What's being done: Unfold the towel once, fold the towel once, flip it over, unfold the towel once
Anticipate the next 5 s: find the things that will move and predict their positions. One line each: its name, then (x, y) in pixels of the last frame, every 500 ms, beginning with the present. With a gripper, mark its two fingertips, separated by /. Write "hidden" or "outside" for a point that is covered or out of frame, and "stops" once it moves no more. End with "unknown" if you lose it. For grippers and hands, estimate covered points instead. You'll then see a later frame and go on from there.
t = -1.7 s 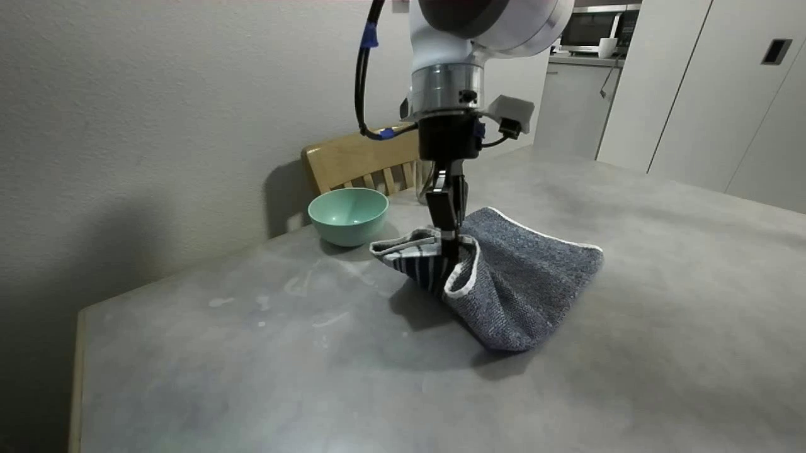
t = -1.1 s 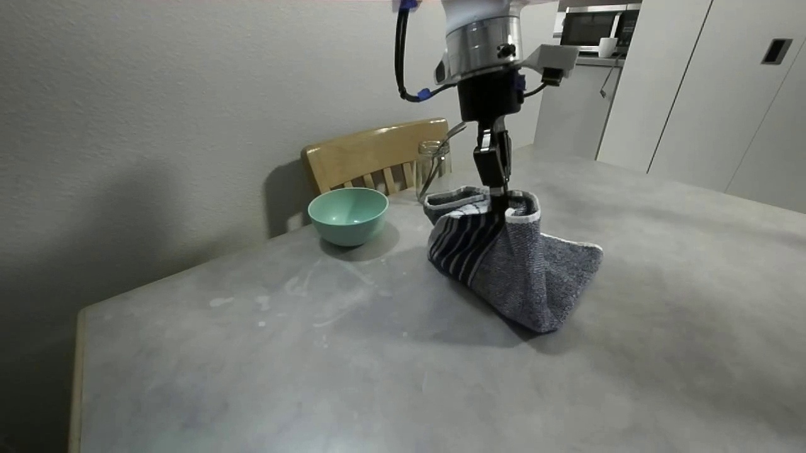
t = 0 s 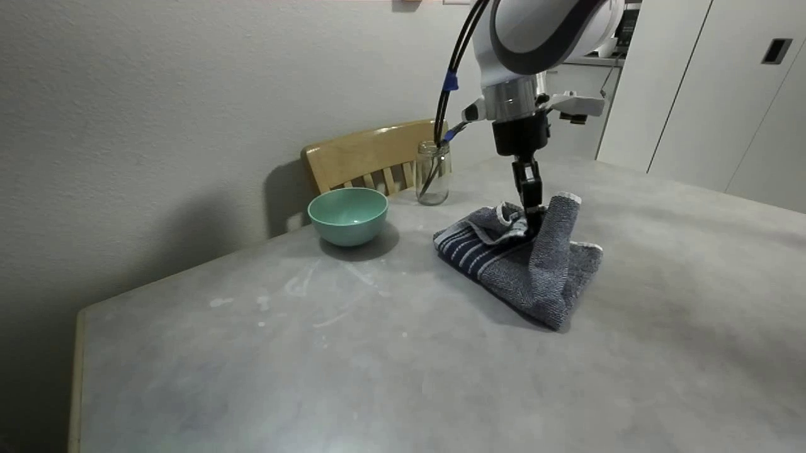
gripper: (532, 223)/(533, 225) (537, 232)/(538, 234) (549, 213)/(553, 226) (537, 167)/(531, 189) (520, 189)/(505, 196) (488, 232)/(488, 232) (500, 248)/(500, 248) (525, 233)/(525, 233) (513, 232)/(512, 232) (515, 229)/(515, 229) (496, 210)/(489, 214)

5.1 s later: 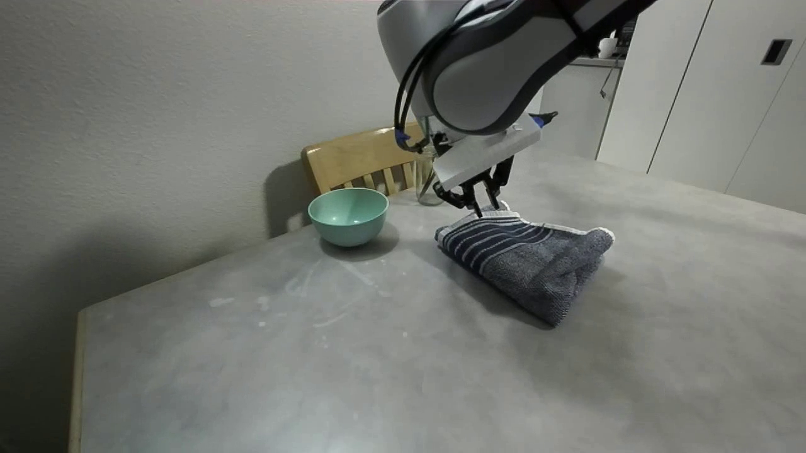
blue-gray striped towel: (526, 260) (526, 260) (526, 260) (526, 260) (526, 261) (513, 263) (484, 265) (467, 253) (461, 231) (451, 224) (389, 209)
gripper: (492, 206)/(479, 214) (468, 219)/(430, 236) (488, 224)/(441, 246) (506, 258)/(465, 287) (507, 264)/(482, 288) (488, 270)/(483, 276) (455, 271)/(453, 274) (438, 240)/(437, 243) (457, 206)/(456, 209) (458, 199)/(456, 202) (406, 178)/(404, 181)

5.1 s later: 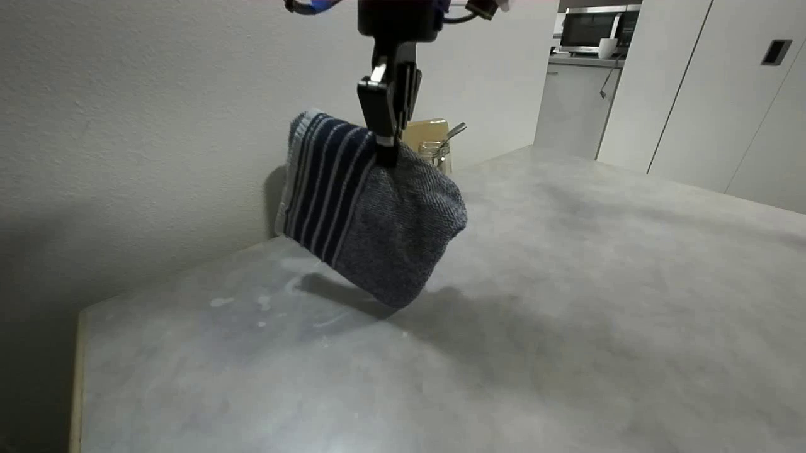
blue-gray striped towel: (369, 204) (332, 151) (354, 196) (452, 299) (514, 331) (545, 330) (552, 333) stops
gripper: (389, 160)/(387, 163) (344, 84)/(340, 85) (357, 125)/(353, 123) (452, 226)/(452, 226) (580, 288)/(582, 289) (597, 275)/(597, 276) (565, 238)/(554, 250) (545, 211)/(512, 237) (544, 246)/(499, 275) (531, 263)/(483, 292) (534, 271)/(482, 304)

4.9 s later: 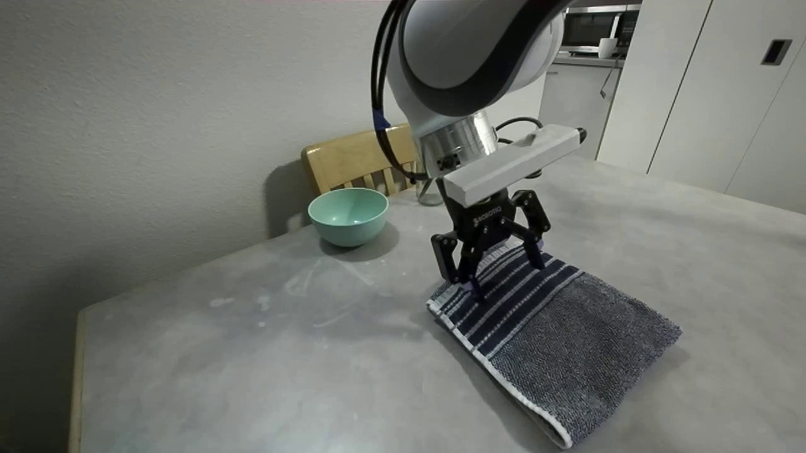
blue-gray striped towel: (555, 337) (555, 337) (556, 337) (556, 337) (557, 337) (549, 335) (531, 330) (495, 319) (473, 307) (484, 288) (513, 280)
gripper: (534, 268)/(483, 301) (536, 289)/(477, 328) (535, 321)/(477, 361) (541, 325)/(484, 369) (543, 335)/(504, 366) (511, 347)/(503, 353) (459, 316)/(457, 318) (417, 279)/(416, 281) (430, 242)/(429, 244) (489, 199)/(488, 201) (584, 176)/(583, 178)

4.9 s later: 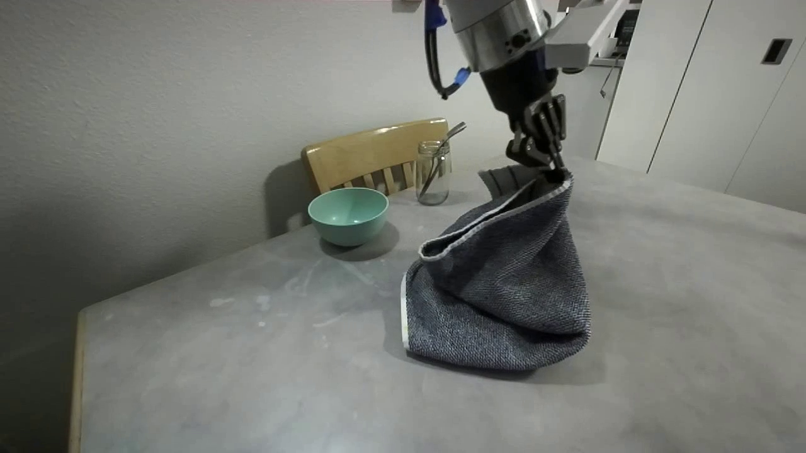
blue-gray striped towel: (502, 276) (544, 292) (560, 306) (558, 311) (558, 312) (558, 312) (558, 312) (558, 312) (558, 312) (559, 307) (561, 295)
gripper: (556, 178)/(555, 179) (652, 204)/(650, 206) (730, 255)/(701, 265) (658, 261)/(592, 285) (547, 303)/(517, 316) (524, 307)/(511, 314) (539, 276)/(492, 304) (562, 276)/(505, 313) (558, 289)/(521, 314) (545, 288)/(539, 293) (562, 250)/(560, 253)

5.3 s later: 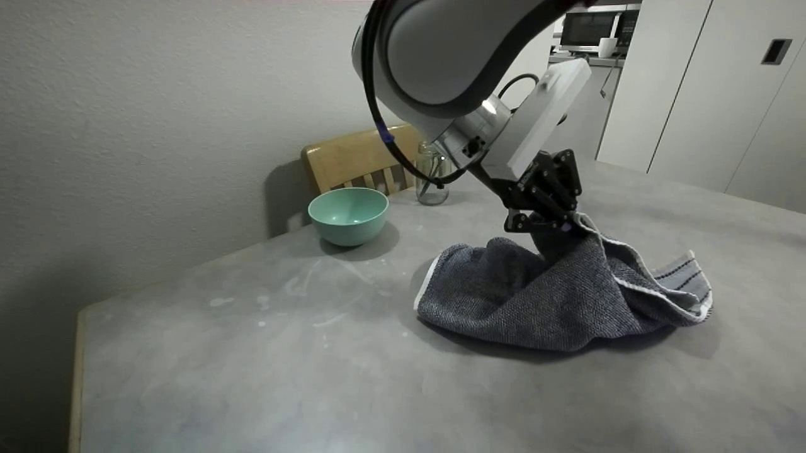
blue-gray striped towel: (562, 289) (575, 280) (611, 262) (659, 241) (711, 204) (685, 249) (631, 290) (590, 313) (582, 317) stops
gripper: (583, 232)/(581, 235) (607, 214)/(605, 218) (632, 182)/(629, 185) (705, 137)/(699, 140) outside/(805, 51) (736, 98)/(728, 99) (532, 240)/(527, 241) (460, 275)/(435, 284) (465, 287)/(418, 318) (477, 290)/(433, 324) (486, 279)/(443, 314)

